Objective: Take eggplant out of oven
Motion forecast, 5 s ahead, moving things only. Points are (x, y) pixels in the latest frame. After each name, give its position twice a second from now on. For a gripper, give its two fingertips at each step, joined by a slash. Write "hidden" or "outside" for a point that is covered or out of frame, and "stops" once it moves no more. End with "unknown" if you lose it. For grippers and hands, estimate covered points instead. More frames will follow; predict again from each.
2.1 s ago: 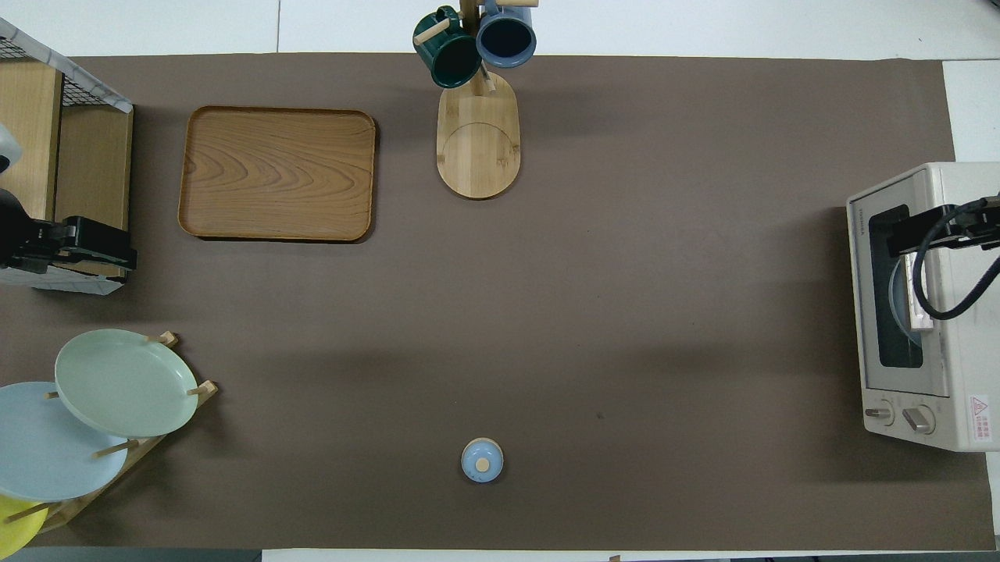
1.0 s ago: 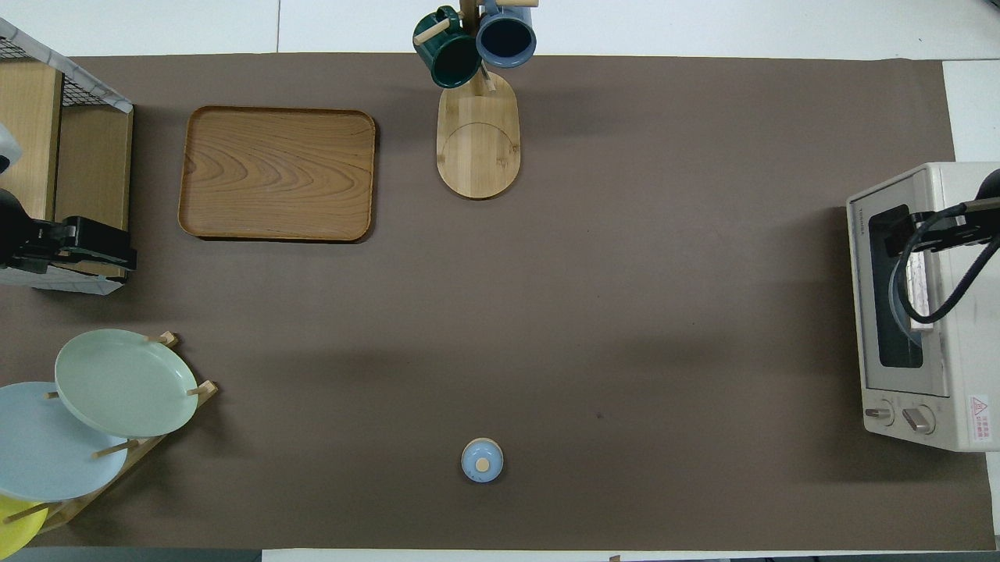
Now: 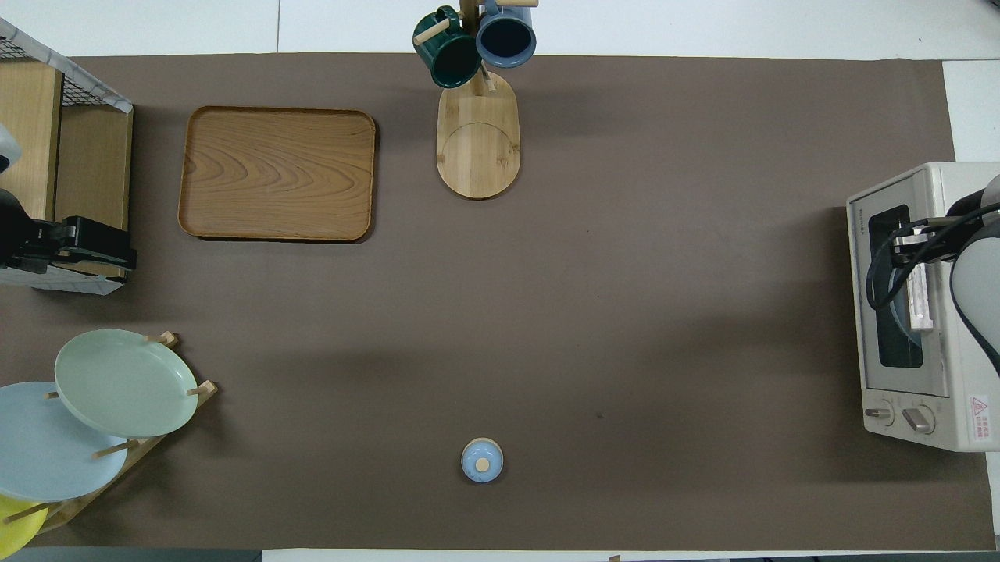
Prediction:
light blue plate: (941, 293) (941, 293) hidden hidden hidden hidden hidden hidden hidden (869, 285) (864, 279)
oven door with glass window: (898, 284) (898, 284) (888, 284) (834, 289) (820, 291) (814, 292) stops
robot's right gripper: (898, 259)/(897, 259) (906, 274)/(905, 274) (884, 276)/(883, 276) (793, 279)/(792, 279) (770, 281)/(769, 281) (759, 285)/(759, 285) (748, 288)/(739, 287) (823, 278)/(783, 277) (827, 288)/(793, 289) (811, 293)/(803, 294) (804, 291)/(802, 291)

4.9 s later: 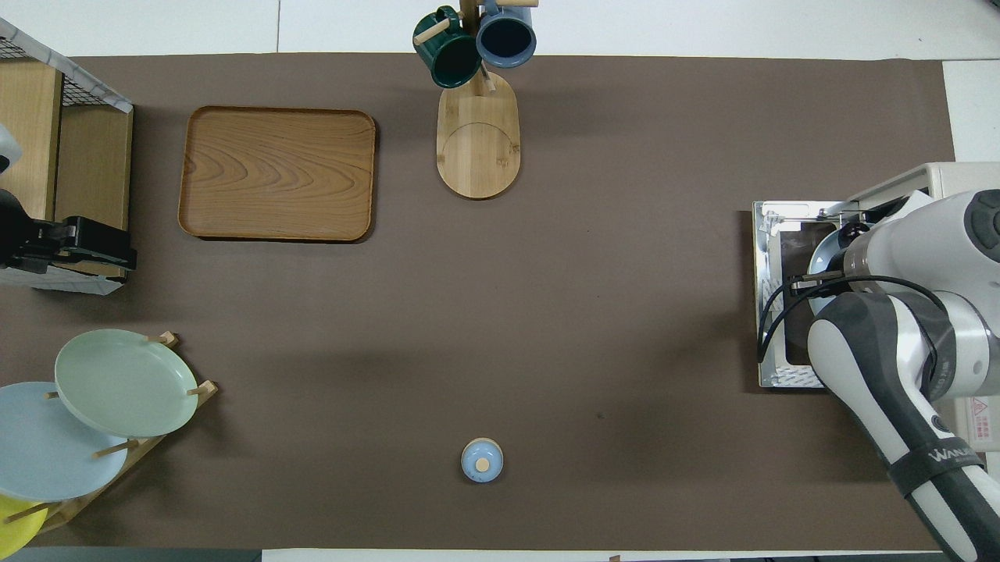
dark purple eggplant: hidden hidden hidden (526, 303) (511, 314) (498, 318) hidden (486, 322) stops
light blue plate: (864, 279) hidden (651, 282) (505, 308) (492, 318) stops
robot's left gripper: (125, 257)/(41, 261) (125, 257)/(41, 261) (125, 257)/(41, 261) (125, 257)/(41, 261) (125, 257)/(41, 261) (125, 257)/(41, 261) (125, 257)/(41, 261) (126, 259)/(42, 263) (242, 256)/(165, 263) (421, 253)/(360, 263) (477, 272)/(420, 281)
robot's right gripper: (809, 292)/(807, 292) (749, 278)/(747, 278) (572, 303)/(570, 303) (445, 307)/(444, 306) (435, 319)/(434, 319) (435, 313)/(418, 312) (532, 268)/(513, 266) (683, 262)/(682, 262) (720, 280)/(719, 280) (746, 287)/(745, 286) (750, 286)/(749, 286)

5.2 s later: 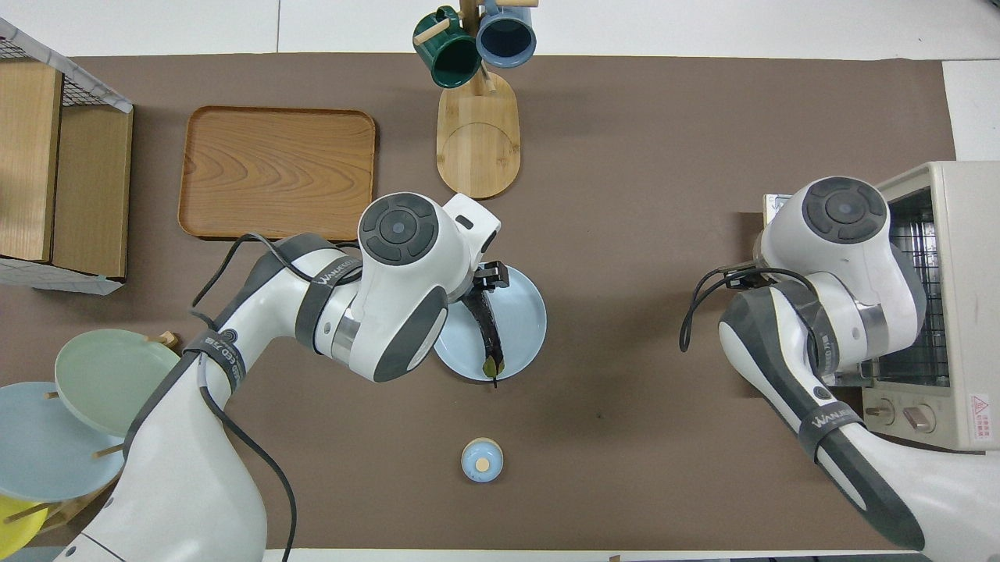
dark purple eggplant: (486, 322) (486, 322) (483, 320) (473, 315) (370, 256) (327, 222) (298, 193) (271, 166) (277, 169) stops
oven door with glass window: (816, 292) (854, 286) (887, 284) (898, 284) stops
robot's left gripper: (487, 281)/(431, 289) (501, 302)/(447, 311) (503, 311)/(465, 318) (487, 308)/(471, 311) (393, 253)/(375, 257) (264, 192)/(247, 197) (277, 157)/(261, 162) (284, 159)/(267, 162) (292, 146)/(241, 161) (221, 145)/(155, 158) (152, 203)/(73, 207)
robot's right gripper: (758, 282)/(757, 283) (827, 269)/(827, 269) (910, 268)/(909, 268) (948, 256)/(940, 257) (977, 255)/(903, 259) (970, 250)/(886, 258) (955, 257)/(870, 264) (961, 262)/(875, 268) (974, 253)/(887, 257) stops

